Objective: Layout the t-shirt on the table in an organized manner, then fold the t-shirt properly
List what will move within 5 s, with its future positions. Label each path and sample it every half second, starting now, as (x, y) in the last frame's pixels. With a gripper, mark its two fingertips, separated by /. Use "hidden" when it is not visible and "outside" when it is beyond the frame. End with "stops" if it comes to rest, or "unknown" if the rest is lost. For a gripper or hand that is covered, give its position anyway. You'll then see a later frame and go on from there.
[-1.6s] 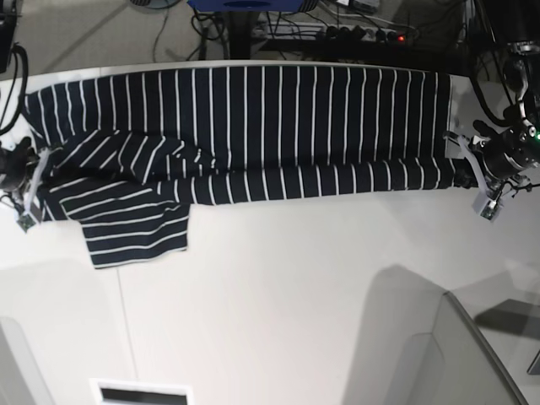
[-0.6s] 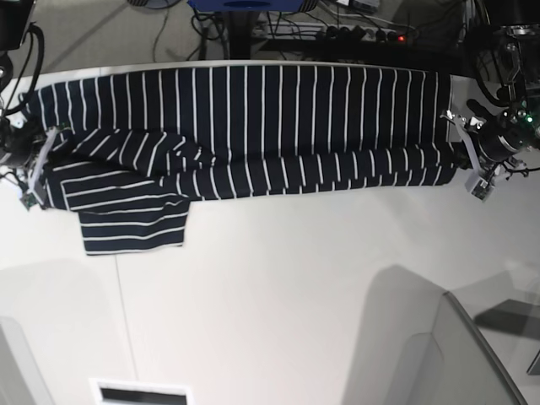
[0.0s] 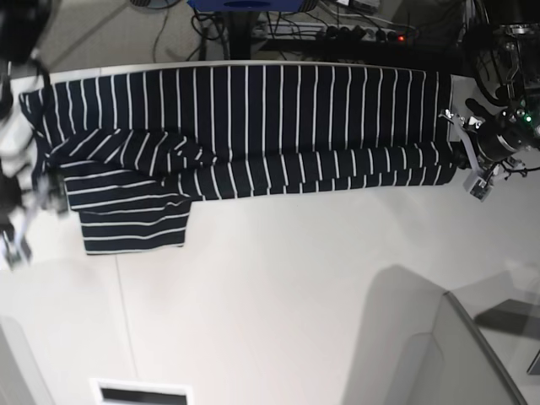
robot's left gripper: (457, 161)/(455, 160) (454, 159)/(452, 158) (454, 159)/(452, 158) (454, 158)/(452, 157) (448, 157)/(447, 156) (449, 160)/(448, 159) (455, 157)/(454, 156) (453, 147)/(451, 146) (442, 140)/(440, 139) (474, 169)/(434, 135) (478, 140)/(439, 137)
robot's right gripper: (74, 219)/(27, 237) (109, 251)/(71, 253) (108, 240)/(83, 238) (97, 251)/(96, 251) (95, 190)/(94, 190) (116, 140)/(115, 141) (116, 121)/(115, 122) (123, 125)/(84, 133) (124, 127)/(85, 134) (125, 124)/(86, 131) (126, 122)/(87, 130)

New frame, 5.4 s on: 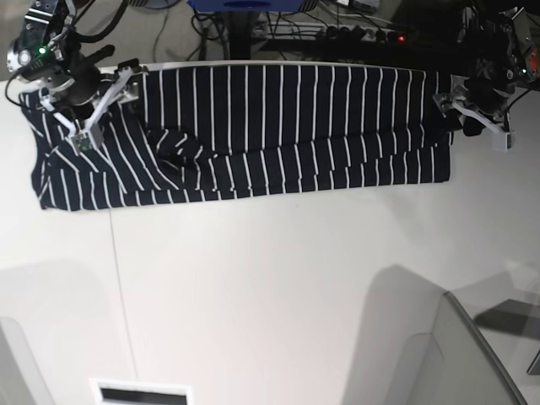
navy white-striped t-shirt: (238, 135) (238, 135) (256, 137) (264, 139) (244, 137) (232, 137) (226, 136) stops
robot's left gripper: (463, 130)/(429, 136) (442, 129)/(436, 131) (481, 157)/(479, 157) (425, 156)/(422, 154) (350, 144)/(347, 142) (302, 156)/(299, 154) (276, 161)/(273, 159) (260, 155)/(257, 152) (252, 152)/(250, 150) (227, 146)/(214, 131) (293, 156)/(293, 156)
robot's right gripper: (146, 115)/(107, 126) (145, 115)/(106, 125) (144, 115)/(106, 125) (144, 115)/(105, 126) (143, 116)/(105, 126) (143, 116)/(105, 127) (139, 118)/(100, 129) (131, 118)/(93, 128) stops

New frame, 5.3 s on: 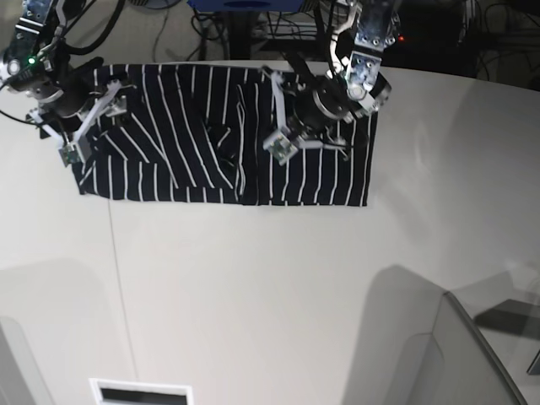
navy white-striped t-shirt: (222, 136) (222, 136) (222, 136) (221, 136) (221, 137) (227, 138) (244, 138) (258, 138) (262, 137) stops
robot's left gripper: (273, 131)/(273, 131) (427, 149)/(427, 149) (414, 145)/(414, 145) (364, 141)/(364, 141) (363, 149)/(363, 149) (346, 148)/(346, 148) (330, 144)/(330, 144) (321, 138)/(321, 138) (320, 137)/(320, 137) (324, 143)/(323, 143) (343, 135)/(343, 135)
robot's right gripper: (132, 131)/(93, 140) (55, 161)/(26, 151) (84, 143)/(60, 130) (108, 143)/(83, 134) (134, 146)/(110, 139) (136, 131)/(134, 131) (189, 157)/(187, 158) (253, 162)/(250, 163) (269, 154)/(267, 155) (271, 146)/(269, 147) (268, 145)/(266, 146)

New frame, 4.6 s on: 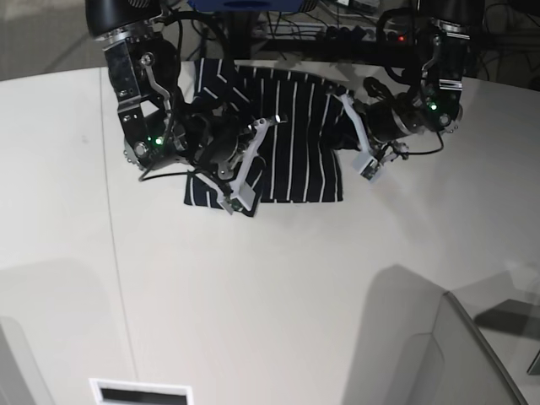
robot's left gripper: (329, 138)/(329, 138) (342, 123)/(342, 123) (334, 117)/(334, 117) (337, 121)/(337, 121) (419, 146)/(419, 146) (444, 146)/(444, 146) (463, 135)/(463, 135) (480, 124)/(480, 124) (478, 119)/(478, 119) (453, 119)/(453, 119) (389, 135)/(386, 134)
robot's right gripper: (271, 146)/(269, 147) (268, 145)/(265, 146) (279, 141)/(277, 142) (291, 139)/(267, 149) (323, 120)/(290, 142) (346, 129)/(313, 154) (352, 157)/(315, 189) (269, 153)/(268, 153) (291, 110)/(291, 111) (286, 136)/(286, 136) (205, 133)/(204, 133)

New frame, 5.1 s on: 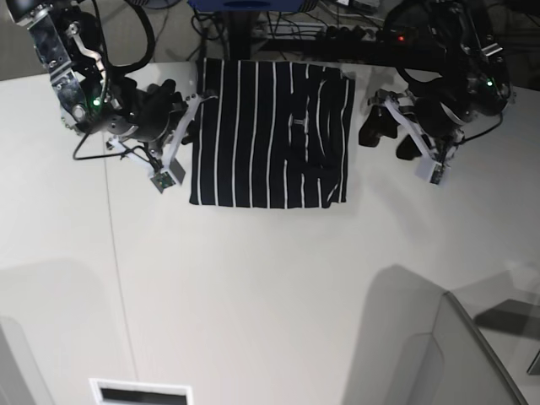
navy white-striped t-shirt: (271, 135) (271, 135) (258, 137) (260, 135) (281, 137) (266, 145) (247, 151) (242, 151) stops
robot's left gripper: (394, 149)/(365, 138) (361, 149)/(323, 139) (319, 141)/(294, 135) (313, 137)/(309, 136) (332, 157)/(329, 154) (291, 187)/(289, 182) (240, 196)/(239, 191) (249, 197)/(249, 192) (253, 228)/(251, 194) (270, 264)/(268, 257) (282, 125)/(282, 125)
robot's right gripper: (203, 136)/(203, 136) (213, 118)/(212, 118) (211, 117)/(210, 117) (204, 117)/(204, 117) (194, 124)/(193, 124) (128, 145)/(128, 145) (107, 135)/(107, 135) (107, 137)/(107, 137) (107, 137)/(107, 137) (126, 148)/(126, 148) (205, 125)/(205, 125)

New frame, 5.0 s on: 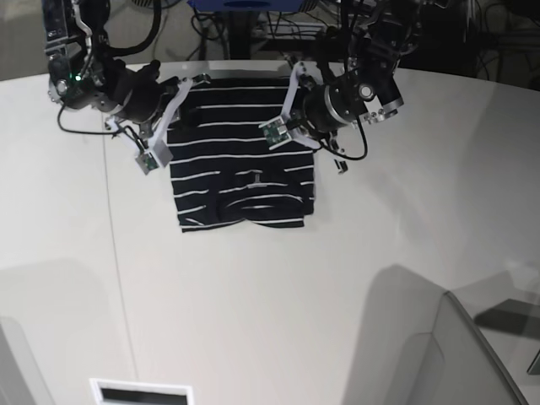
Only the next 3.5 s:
robot's left gripper: (282, 125)/(282, 125) (282, 111)/(282, 111) (363, 130)/(363, 129) (368, 24)/(368, 24) outside (333, 17)/(333, 17) (345, 24)/(344, 24) (344, 40)/(344, 40)
robot's right gripper: (205, 125)/(205, 125) (202, 114)/(202, 114) (138, 94)/(137, 94) outside outside (170, 3)/(170, 3) (186, 5)/(185, 6) (183, 15)/(183, 15)

